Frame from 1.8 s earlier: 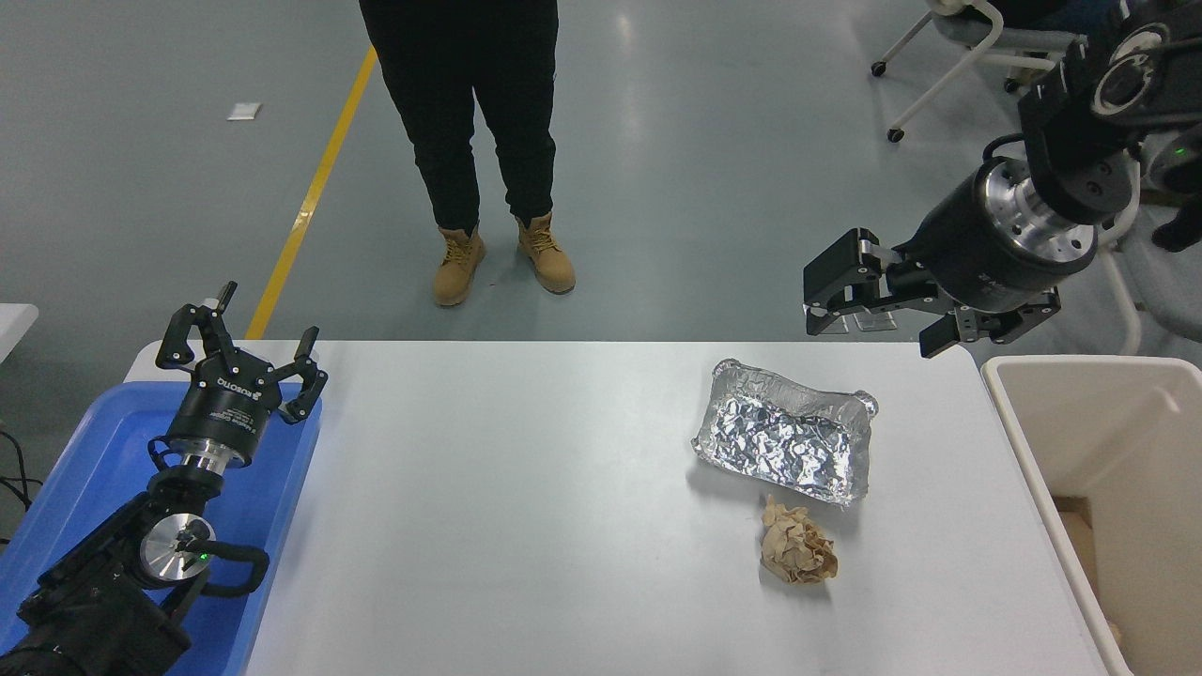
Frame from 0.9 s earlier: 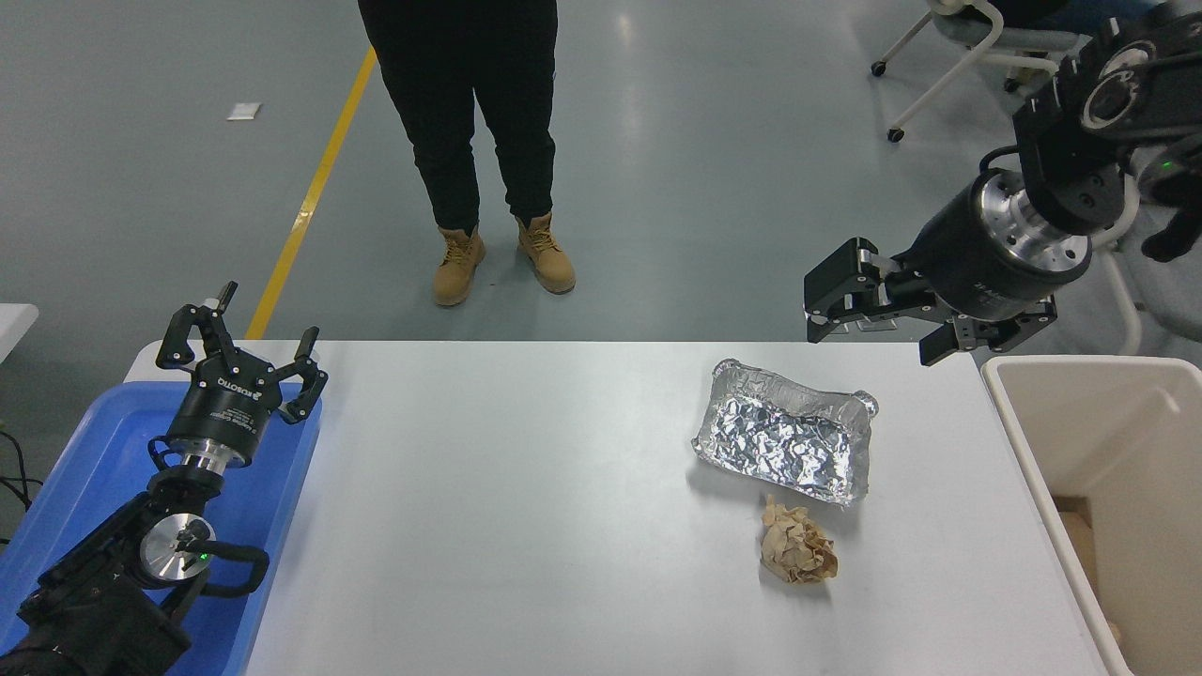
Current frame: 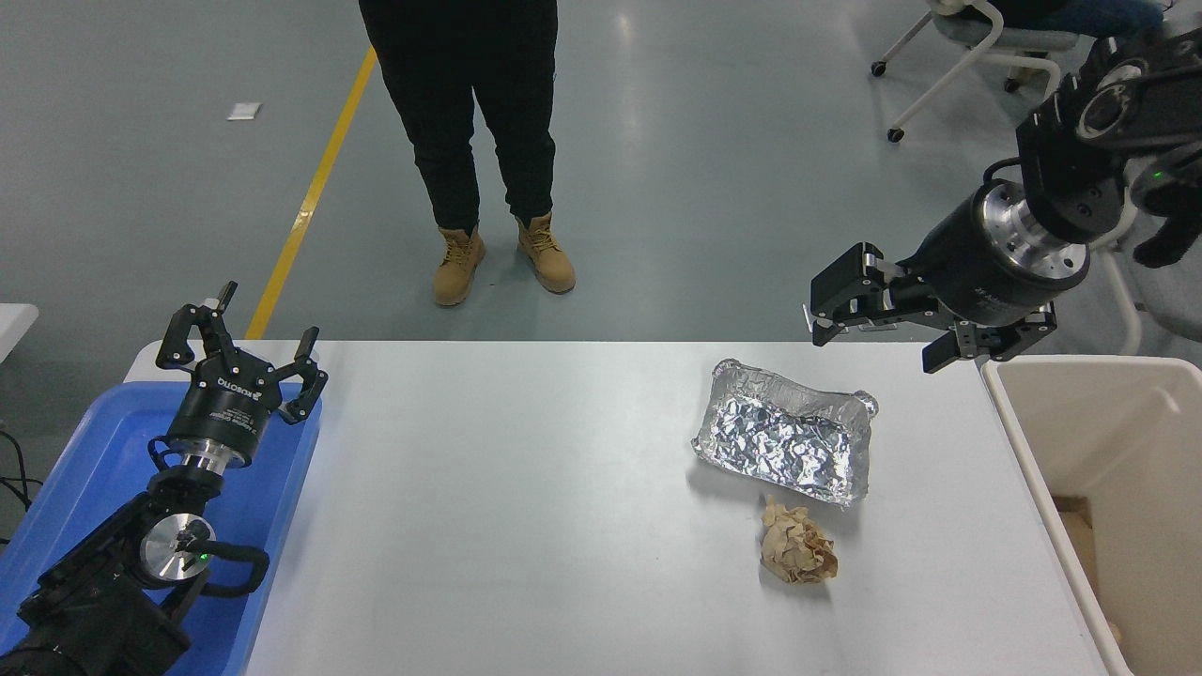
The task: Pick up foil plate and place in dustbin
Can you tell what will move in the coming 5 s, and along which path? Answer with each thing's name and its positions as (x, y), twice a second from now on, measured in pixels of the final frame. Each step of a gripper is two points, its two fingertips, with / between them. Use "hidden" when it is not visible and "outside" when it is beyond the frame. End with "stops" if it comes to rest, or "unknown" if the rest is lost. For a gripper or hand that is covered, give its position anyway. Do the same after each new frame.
silver foil tray: (785, 432) (785, 432) (785, 432) (785, 432) (785, 432) (785, 432) (785, 432) (786, 431) (788, 423) (789, 406) (814, 336)
robot's right gripper: (830, 340)/(931, 364) (837, 351)/(937, 378) (842, 376)/(935, 406) (858, 391)/(943, 423) (879, 392)/(958, 426) (872, 415)/(940, 453) (847, 430)/(904, 465) (856, 454)/(875, 466) (862, 465)/(862, 465) (860, 450)/(860, 450) (904, 368)/(904, 368)

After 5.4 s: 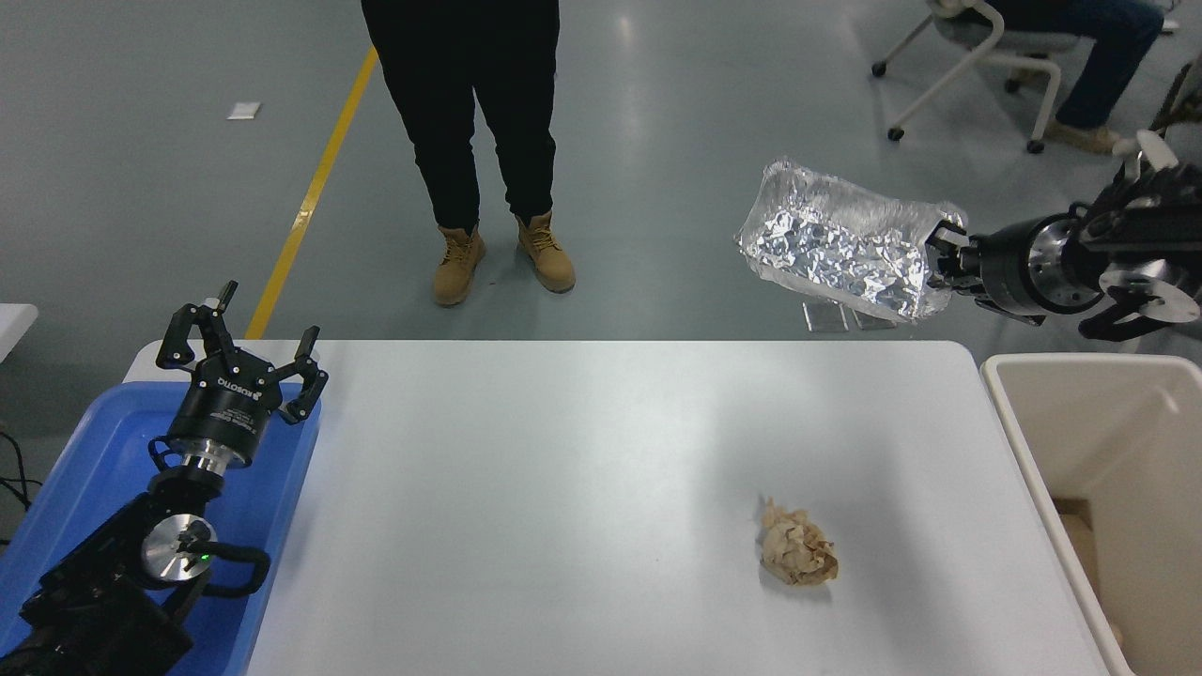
silver foil tray: (847, 242) (877, 172) (956, 148) (1102, 174) (1193, 270) (1186, 404) (1166, 465) hidden hidden hidden hidden
robot's right gripper: (939, 286)/(939, 286) (979, 210)/(979, 210) (1036, 184)/(1036, 184) outside outside outside outside outside outside (1113, 367)/(1158, 434) (957, 283)/(1017, 332)

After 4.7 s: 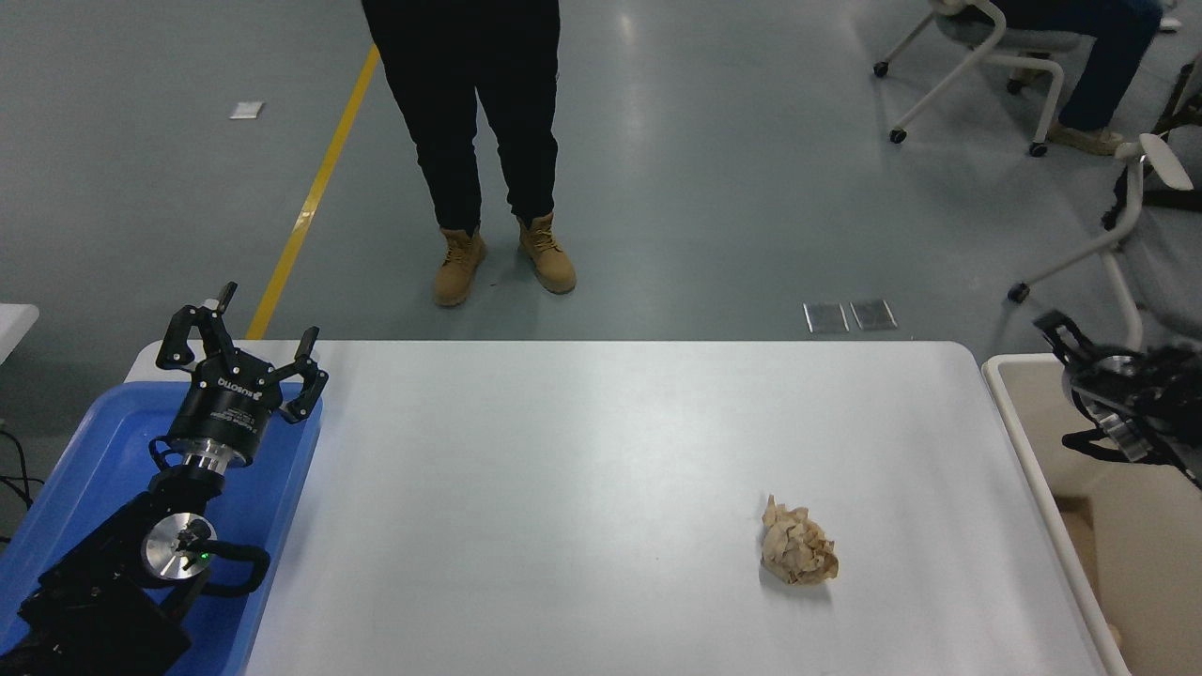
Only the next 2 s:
robot's right gripper: (1043, 329)/(1095, 389) (924, 268)/(990, 314) (873, 299)/(957, 338) (828, 298)/(925, 324) (816, 323)/(917, 342)

